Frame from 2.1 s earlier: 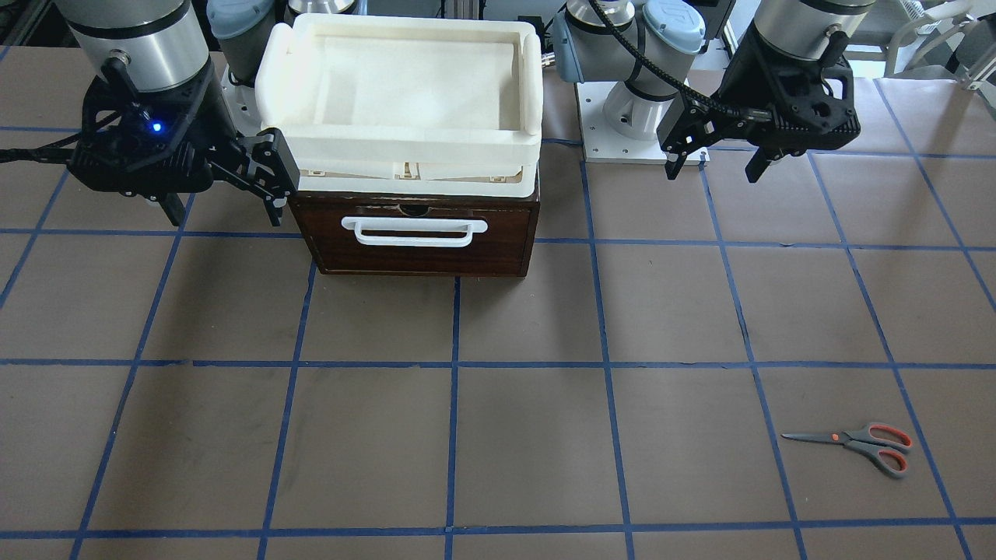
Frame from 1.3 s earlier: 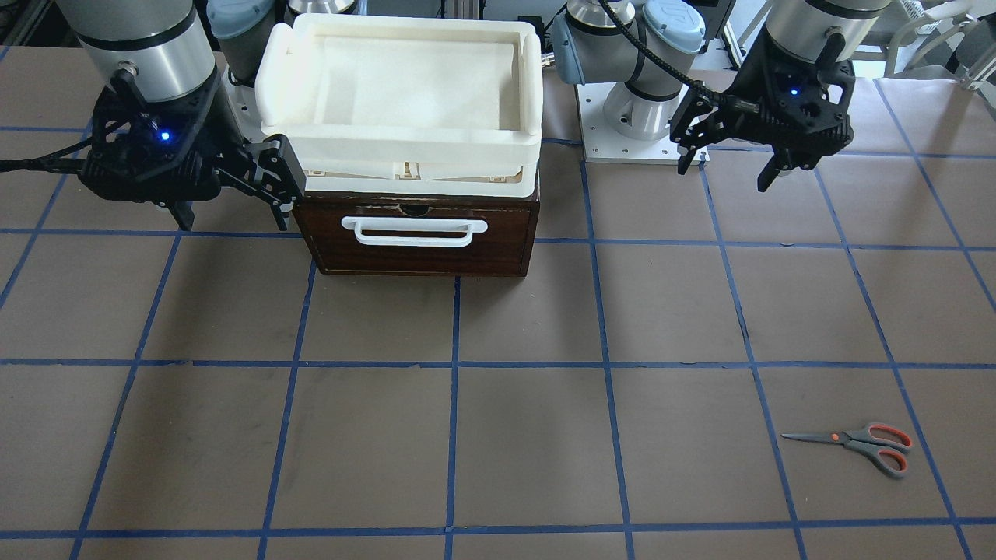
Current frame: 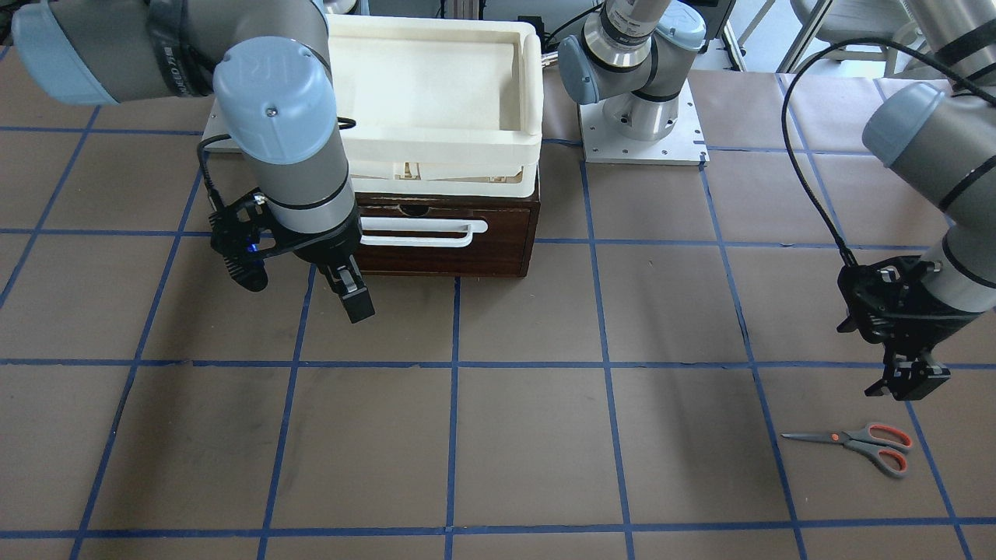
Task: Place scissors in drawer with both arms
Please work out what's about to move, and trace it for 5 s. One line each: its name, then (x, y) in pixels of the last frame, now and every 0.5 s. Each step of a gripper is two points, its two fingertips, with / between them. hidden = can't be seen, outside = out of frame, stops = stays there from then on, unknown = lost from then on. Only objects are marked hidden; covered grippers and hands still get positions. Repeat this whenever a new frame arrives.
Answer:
robot's left gripper: (866, 390)/(839, 332) (876, 427)/(867, 372) (865, 450)/(861, 397) (856, 455)/(850, 404) (850, 461)/(844, 412) (847, 460)/(841, 415) (850, 455)/(846, 429) (855, 454)/(852, 435) (866, 452)/(862, 433) (854, 447)/(850, 427) (846, 441)/(841, 422)
robot's right gripper: (355, 310)/(329, 252) (388, 314)/(377, 253) (408, 311)/(405, 250) (412, 301)/(412, 241) (409, 294)/(413, 234) (407, 291)/(412, 231) (407, 289)/(411, 230) (408, 291)/(412, 232) stops

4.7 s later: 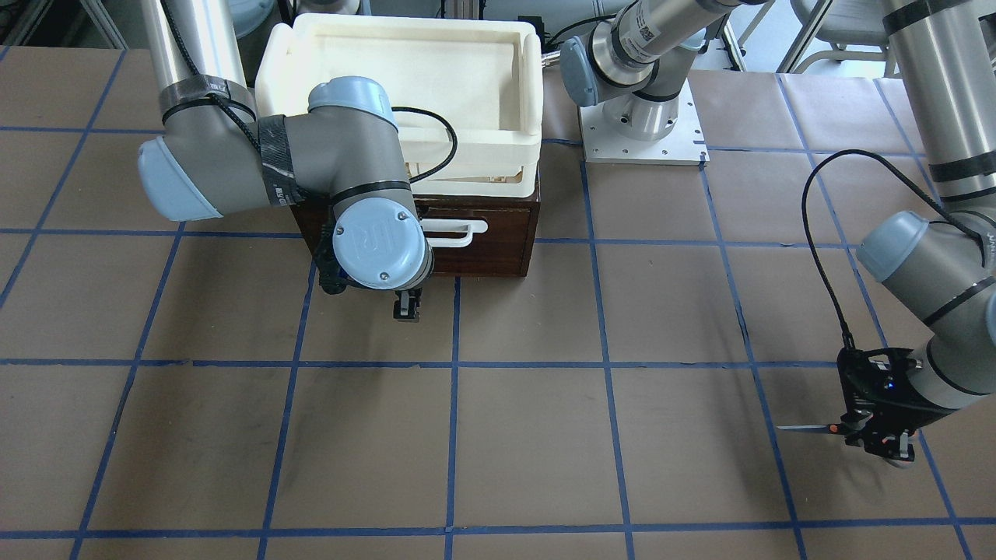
grey scissors with orange handles: (856, 432) (848, 431) (840, 429) (833, 427) (826, 426) (808, 421) (789, 416) (778, 412) (771, 409) stops
wooden drawer with white handle: (416, 205) (415, 209) (414, 213) (414, 218) (414, 225) (413, 232) (413, 240) (412, 248) (410, 257) (409, 266) (409, 269)
robot's left gripper: (848, 442)/(844, 423) (838, 441)/(834, 421) (833, 437)/(829, 416) (825, 437)/(820, 417) (821, 435)/(816, 415) (817, 433)/(812, 412) (788, 426)/(784, 406) (765, 418)/(762, 397) (759, 414)/(755, 394) stops
robot's right gripper: (412, 294)/(415, 235) (418, 289)/(421, 231) (423, 307)/(422, 249) (420, 321)/(416, 263) (421, 335)/(415, 276) (424, 349)/(417, 290) (423, 361)/(416, 301) (423, 376)/(414, 314) (422, 392)/(412, 330) (418, 403)/(407, 340) (419, 409)/(408, 346)

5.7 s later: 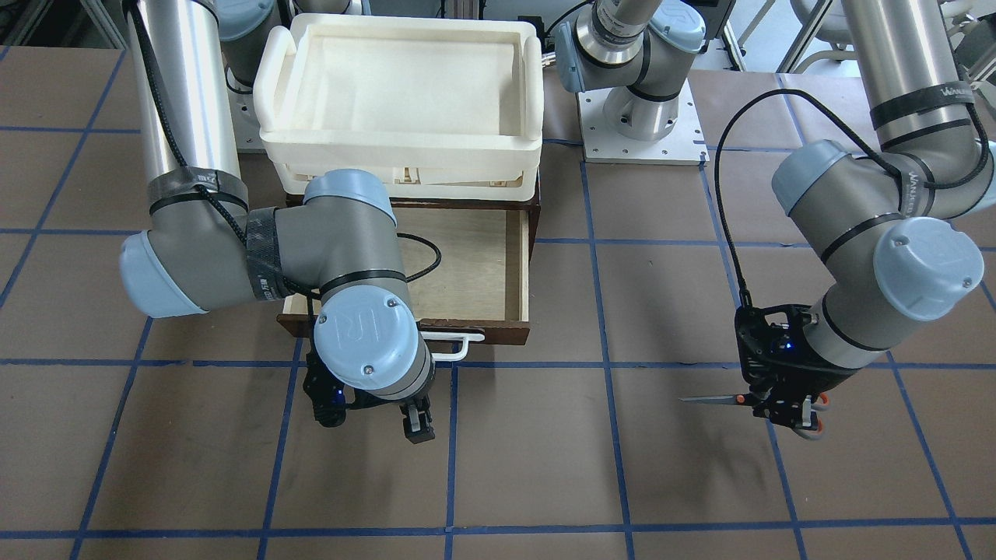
grey scissors with orange handles: (763, 404) (763, 403) (751, 395) (717, 373) (682, 350) (631, 327) (566, 305) (500, 283) (460, 271) (450, 271) (441, 271)
robot's left gripper: (756, 413)/(753, 392) (756, 412)/(752, 391) (756, 410)/(753, 389) (737, 399)/(733, 378) (688, 359)/(687, 338) (621, 342)/(621, 321) (529, 310)/(529, 290) (475, 284)/(475, 265) (455, 274)/(455, 256) (444, 274)/(444, 256) (435, 276)/(434, 258)
robot's right gripper: (420, 414)/(408, 352) (421, 416)/(408, 353) (422, 417)/(410, 353) (416, 399)/(404, 333) (359, 373)/(326, 310) (270, 319)/(206, 276) (205, 260)/(118, 233) (235, 209)/(140, 204) (244, 190)/(150, 191) stops

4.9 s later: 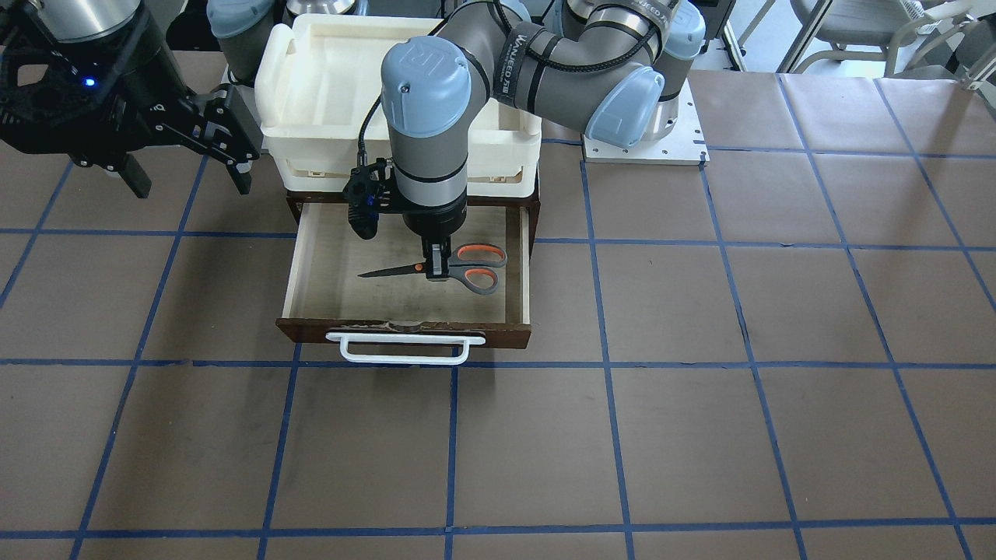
grey scissors with orange handles: (442, 271) (439, 272) (436, 274) (433, 276) (426, 277) stops
robot's left gripper: (438, 276)/(437, 258) (430, 278)/(429, 261) (430, 279)/(429, 261) (427, 282)/(426, 265) (414, 284)/(413, 266) (413, 287)/(412, 262) (410, 290)/(406, 244) (426, 287)/(415, 238) (499, 266)/(462, 216) (623, 220)/(558, 178) (700, 187)/(624, 157)

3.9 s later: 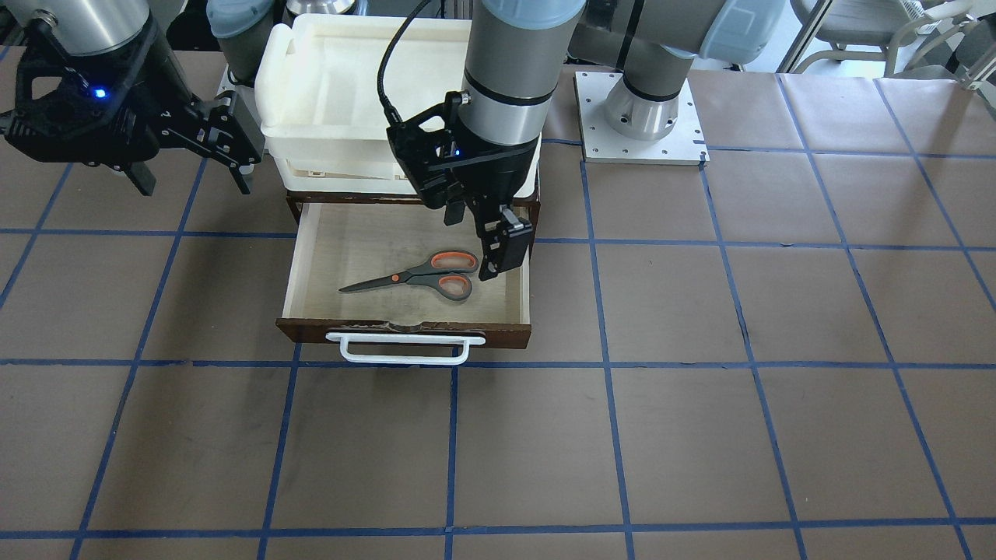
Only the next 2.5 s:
robot's left gripper: (485, 274)/(453, 224) (600, 229)/(539, 184) (694, 192)/(618, 159) (705, 156)/(629, 137) (745, 167)/(669, 158) (745, 171)/(671, 167)

